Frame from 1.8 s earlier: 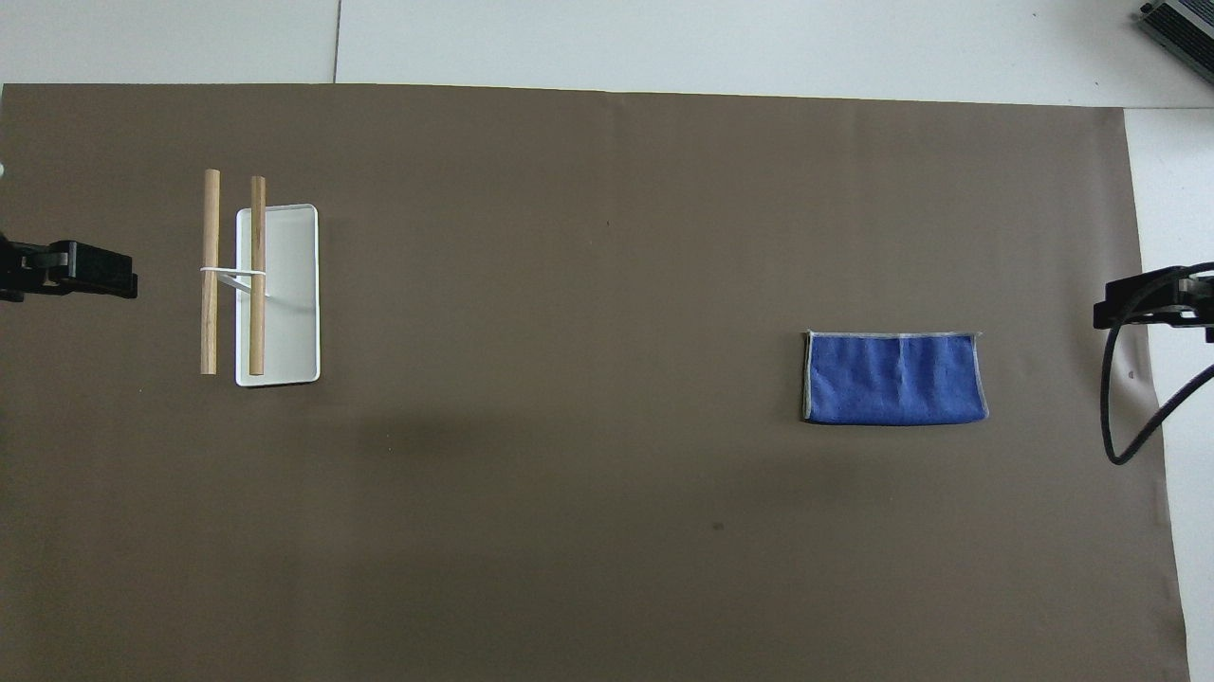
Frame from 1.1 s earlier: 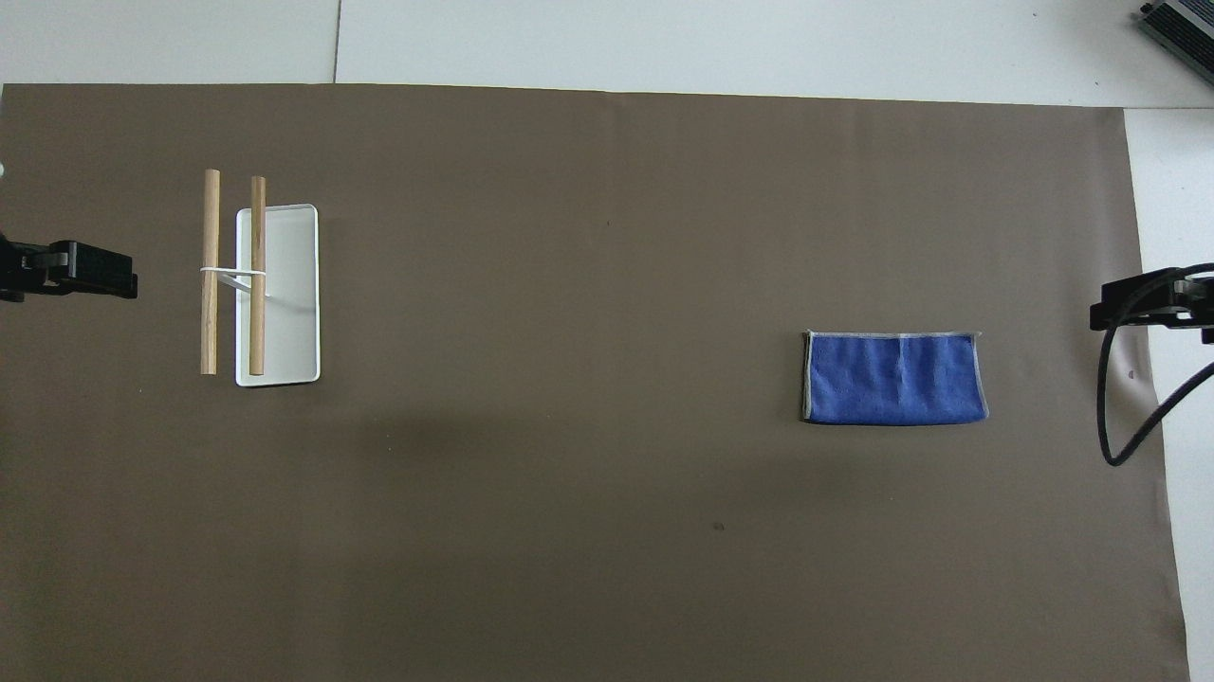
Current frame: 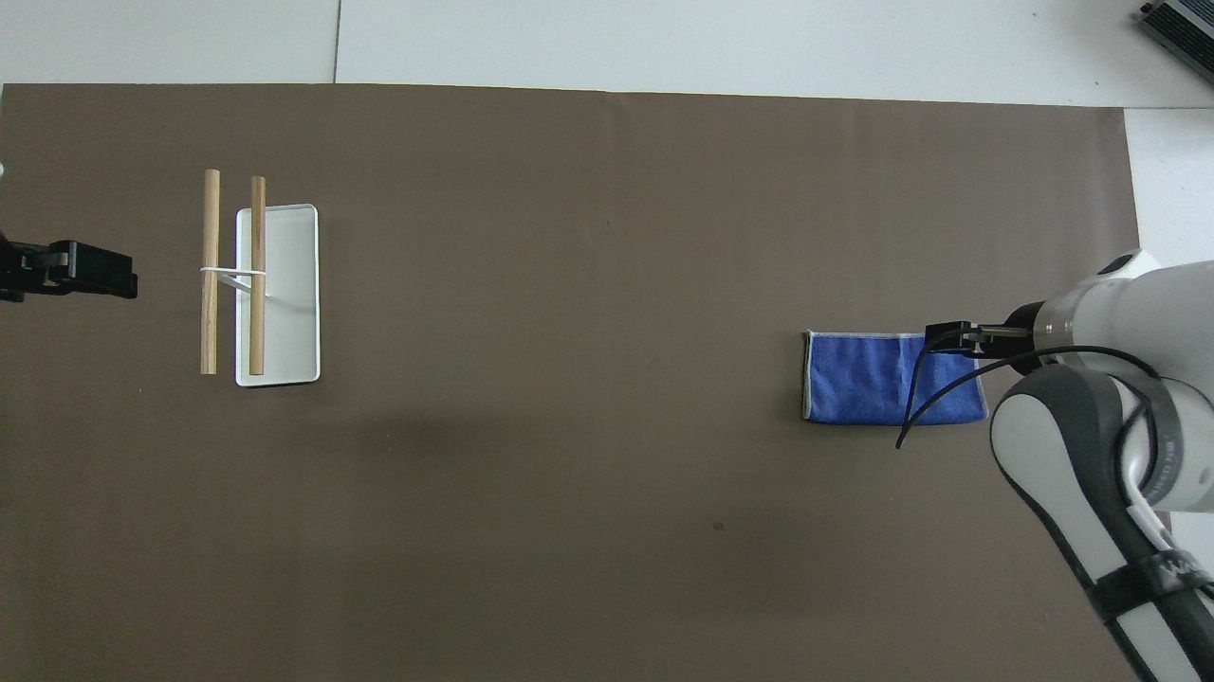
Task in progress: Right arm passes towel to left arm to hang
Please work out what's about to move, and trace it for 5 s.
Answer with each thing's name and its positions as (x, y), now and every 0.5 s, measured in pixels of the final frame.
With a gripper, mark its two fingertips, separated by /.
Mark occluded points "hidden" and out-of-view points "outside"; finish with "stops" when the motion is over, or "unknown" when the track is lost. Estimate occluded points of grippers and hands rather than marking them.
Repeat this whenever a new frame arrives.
blue towel: (893, 379) (893, 379) (893, 379) (893, 379) (893, 379) (893, 372) (884, 346) (816, 302) (747, 275) (660, 266) (562, 260)
robot's right gripper: (1001, 352)/(929, 344) (955, 360)/(890, 355) (946, 365)/(883, 364) (939, 370)/(876, 370) (920, 372)/(884, 372) (904, 369)/(900, 369) (915, 340)/(911, 340) (859, 296)/(856, 295) (740, 257)/(738, 255) (620, 240)/(619, 236) (570, 247)/(570, 243)

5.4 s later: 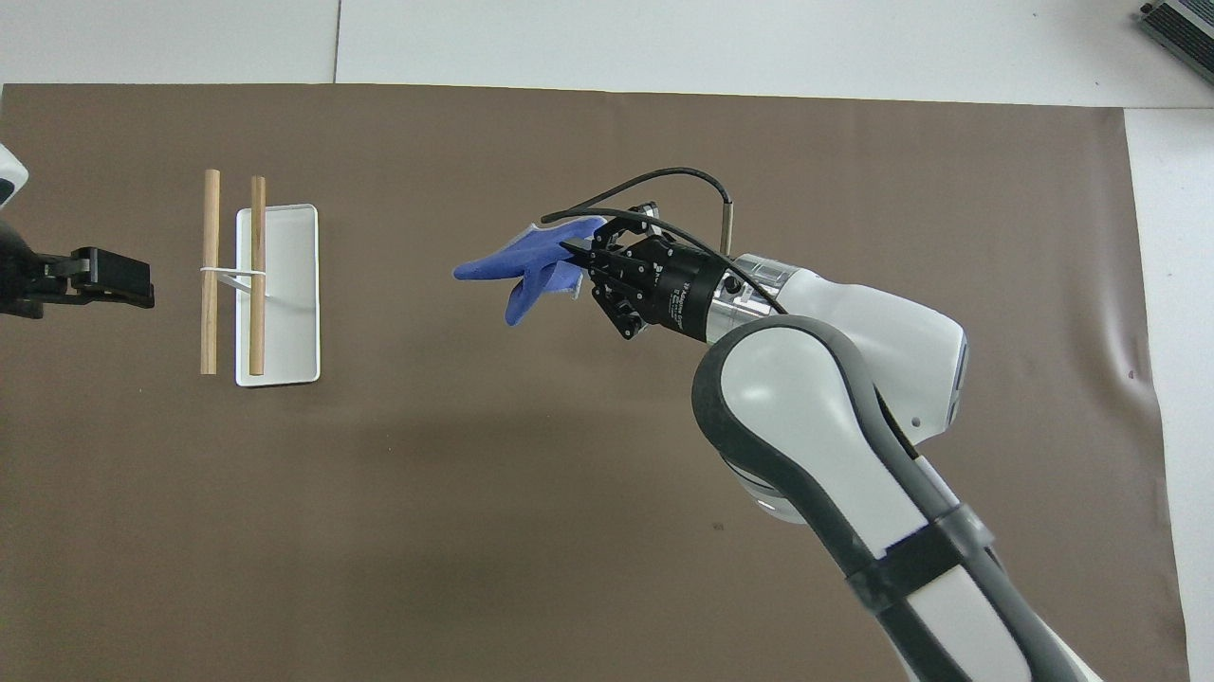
blue towel: (531, 263) (519, 269) (506, 274) (496, 266) (491, 262) (488, 265) (484, 280) (439, 284) (342, 252) (247, 240) (211, 231)
robot's left gripper: (200, 286)/(105, 316) (294, 241)/(239, 311) (361, 212)/(350, 298) (419, 220)/(417, 302) (418, 198)/(425, 282) (438, 232)/(439, 248) (439, 235)/(439, 237) (416, 217)/(416, 219) (275, 196)/(275, 198) (146, 191)/(146, 193) (95, 198)/(95, 200)
robot's right gripper: (563, 251)/(563, 246) (555, 256)/(555, 251) (535, 256)/(536, 252) (534, 246)/(535, 242) (527, 251)/(528, 247) (526, 252)/(528, 248) (526, 255)/(529, 245) (572, 275)/(580, 207) (654, 273)/(621, 226) (758, 231)/(701, 216) (894, 232)/(825, 237)

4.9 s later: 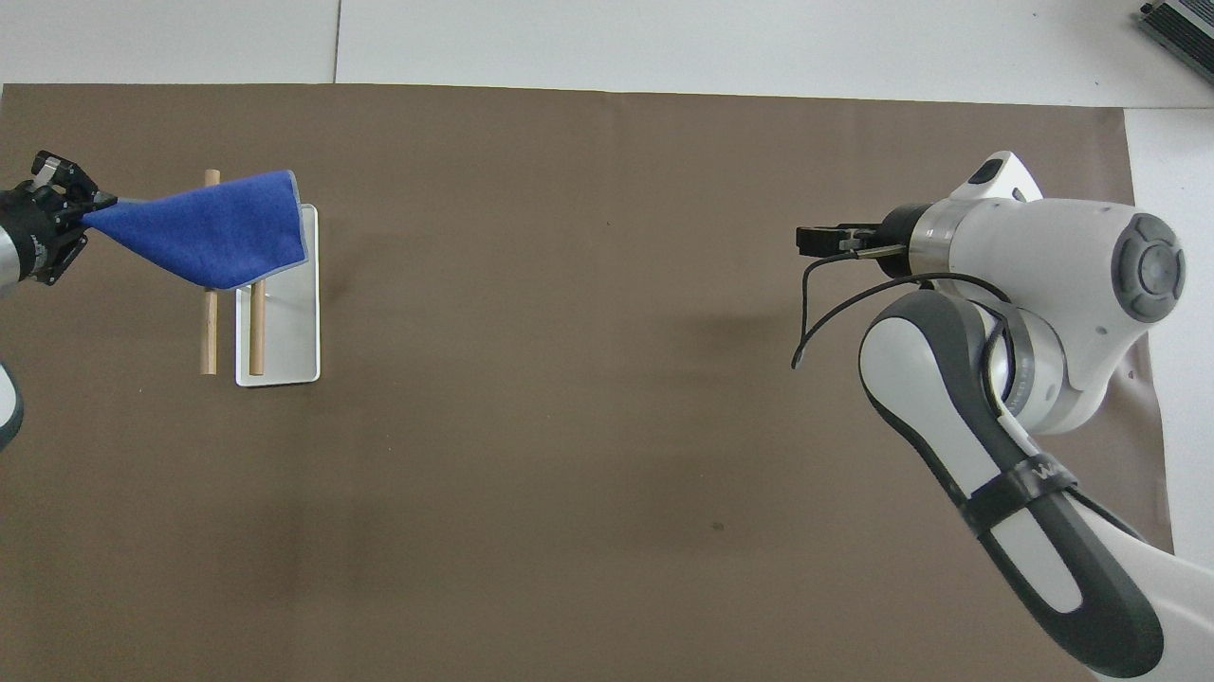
blue towel: (211, 231) (212, 229) (212, 231) (186, 229) (191, 229) (202, 228) (208, 229) (216, 225) stops
robot's left gripper: (98, 196)/(98, 198) (109, 206)/(109, 208) (83, 211)/(82, 213) (56, 211)/(55, 213) (53, 211)/(52, 213) (93, 203)/(93, 205) (132, 193)/(131, 194) (137, 165)/(136, 166) (157, 185)/(157, 187) (166, 188)/(163, 198) (135, 136)/(122, 205)
robot's right gripper: (865, 231)/(799, 235) (973, 235)/(891, 235) (1116, 272)/(1019, 262) (1165, 303)/(1063, 289) (1164, 312)/(1062, 296) (1182, 325)/(1076, 310) stops

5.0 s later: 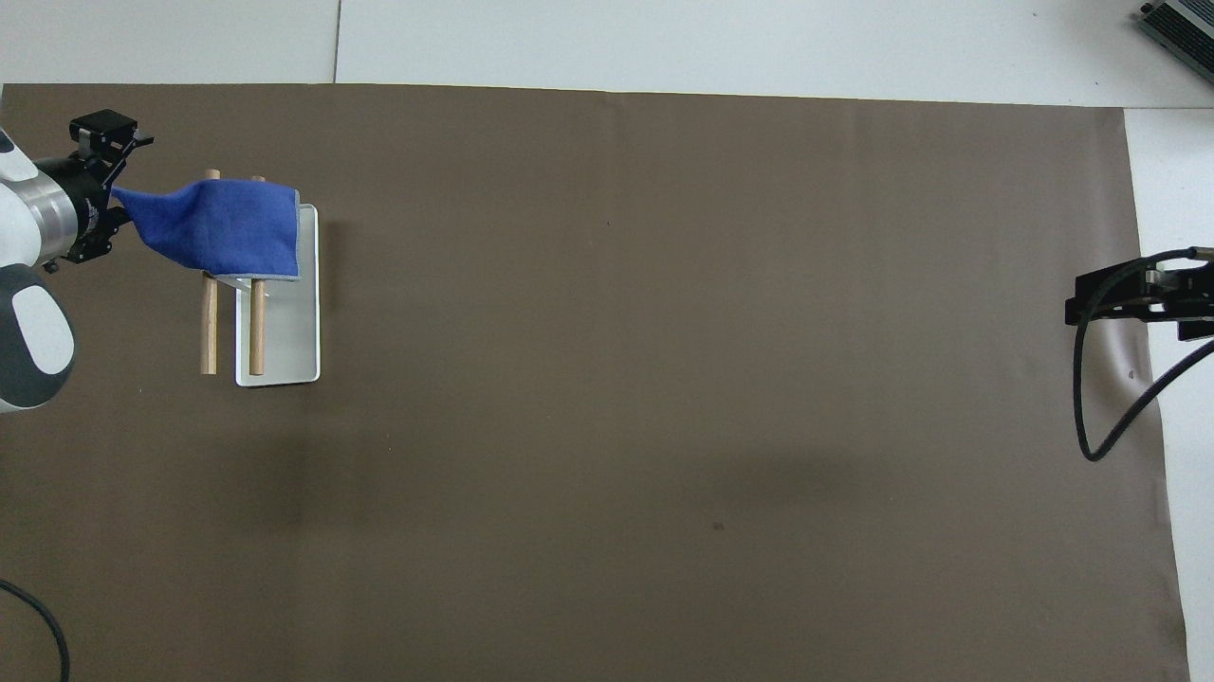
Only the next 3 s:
robot's left gripper: (134, 134)/(120, 206) (126, 125)/(113, 198) (155, 163)/(122, 230) (182, 200)/(118, 243) (151, 233)/(60, 251) (101, 263)/outside (91, 271)/outside

